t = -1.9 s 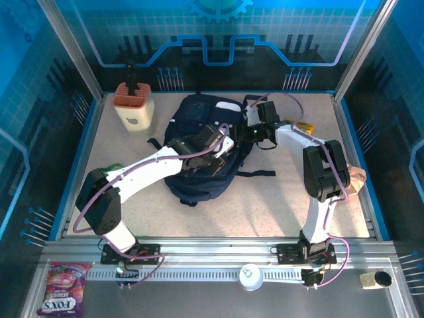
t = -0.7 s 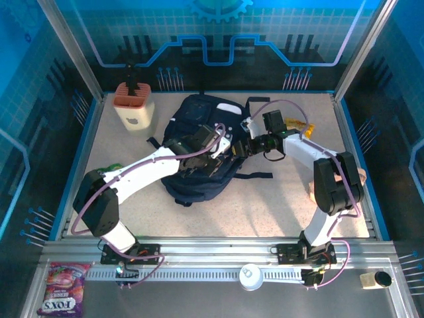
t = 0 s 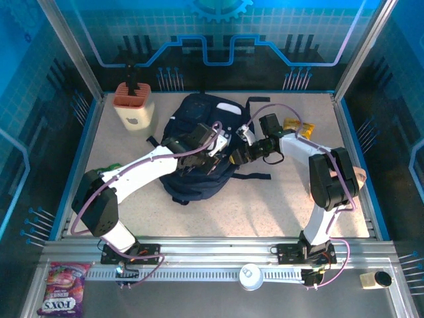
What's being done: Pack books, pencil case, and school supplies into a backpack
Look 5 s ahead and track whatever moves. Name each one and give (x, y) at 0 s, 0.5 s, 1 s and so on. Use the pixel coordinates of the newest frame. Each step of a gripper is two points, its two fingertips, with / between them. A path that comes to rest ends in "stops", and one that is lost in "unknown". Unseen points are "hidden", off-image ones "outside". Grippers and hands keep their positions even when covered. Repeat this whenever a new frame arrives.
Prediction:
navy blue backpack: (204, 146) (205, 145) (208, 145) (211, 143) (210, 142) (209, 141) (208, 141) (208, 141) (209, 140) stops
left gripper: (207, 174)/(209, 173) (212, 171)/(213, 169) (224, 162)/(225, 160) (235, 155)/(236, 153) (232, 154)/(234, 148) (231, 161)/(233, 152) (232, 173)/(234, 165) (231, 172)/(232, 169) (197, 180)/(199, 176) (190, 176)/(191, 164) (206, 171)/(215, 163)
right gripper: (231, 162)/(230, 158) (230, 169)/(228, 165) (231, 176)/(229, 170) (233, 179)/(231, 173) (233, 165)/(234, 160) (232, 155)/(234, 151) (230, 154)/(232, 150) (231, 154)/(233, 150) (234, 151)/(236, 148) (242, 148)/(245, 142) (262, 151)/(265, 142)

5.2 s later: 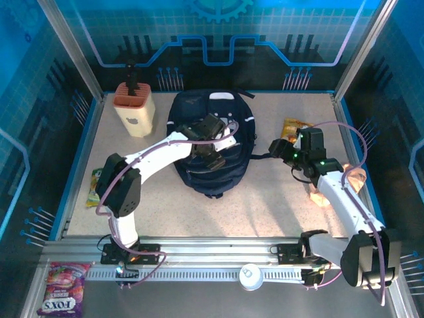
peach fabric pencil case: (338, 185) (338, 185) (337, 185) (333, 181) (285, 163) (240, 155) (232, 150) (238, 151) (231, 150) (225, 147) hidden
left gripper: (213, 170)/(224, 163) (215, 162)/(217, 160) (213, 150)/(216, 148) (211, 150)/(213, 148) (211, 145)/(214, 143) (212, 143)/(215, 141) stops
right gripper: (270, 152)/(274, 142) (297, 162)/(304, 154) (304, 170)/(316, 166) (310, 173)/(315, 171) (277, 164)/(278, 159) (237, 156)/(238, 151) (239, 151)/(232, 139) (249, 161)/(242, 149) (239, 152)/(238, 145) (235, 149)/(235, 143) (231, 153)/(232, 147)

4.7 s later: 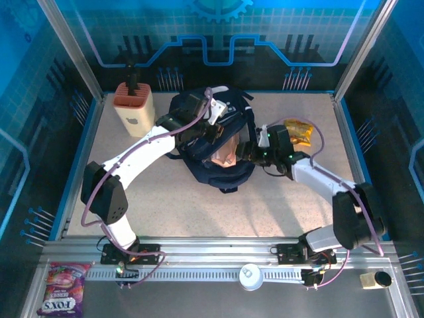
left gripper: (213, 142)/(216, 140) (215, 142)/(217, 140) (212, 146)/(215, 140) (201, 152)/(205, 142) (194, 152)/(199, 144) (197, 148)/(199, 145) (198, 139)/(200, 136) stops
right gripper: (236, 154)/(237, 147) (228, 153)/(229, 147) (232, 161)/(234, 155) (241, 174)/(243, 164) (233, 175)/(235, 164) (221, 178)/(221, 170) (212, 173)/(211, 164) (206, 171)/(204, 161) (209, 160)/(208, 155) (220, 162)/(218, 155) (231, 168)/(230, 158)

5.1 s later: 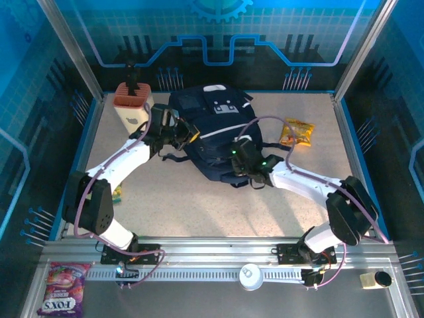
navy blue backpack: (217, 133) (216, 133) (215, 133) (215, 133) (215, 133) (215, 134) (210, 137) (201, 143) stops
left gripper: (197, 136)/(199, 133) (197, 136)/(199, 133) (196, 135)/(198, 133) (196, 135)/(198, 133) (196, 136)/(198, 133) (194, 140)/(196, 137) (185, 149)/(188, 145) (174, 173)/(179, 163) (178, 173)/(180, 167) (178, 169)/(180, 167) (177, 167)/(174, 165)
right gripper: (234, 169)/(232, 159) (221, 168)/(220, 158) (208, 166)/(208, 157) (201, 164)/(201, 157) (204, 162)/(204, 158) (218, 166)/(218, 162) (226, 170)/(224, 165) (198, 182)/(196, 178) (200, 182)/(197, 178) (227, 164)/(225, 160) (242, 146)/(246, 142)

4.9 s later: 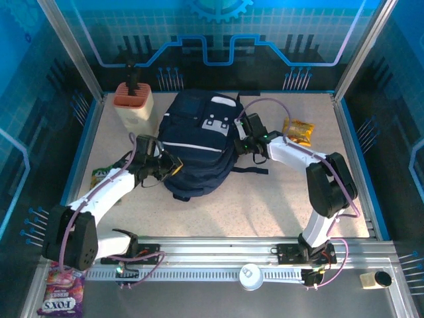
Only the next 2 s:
left gripper: (180, 168)/(182, 165) (163, 163)/(142, 165) (152, 157)/(113, 162) (159, 149)/(124, 150) (160, 147)/(126, 147)
right gripper: (237, 144)/(236, 140) (262, 151)/(284, 150) (280, 156)/(320, 156) (273, 151)/(311, 151) (272, 149)/(310, 150)

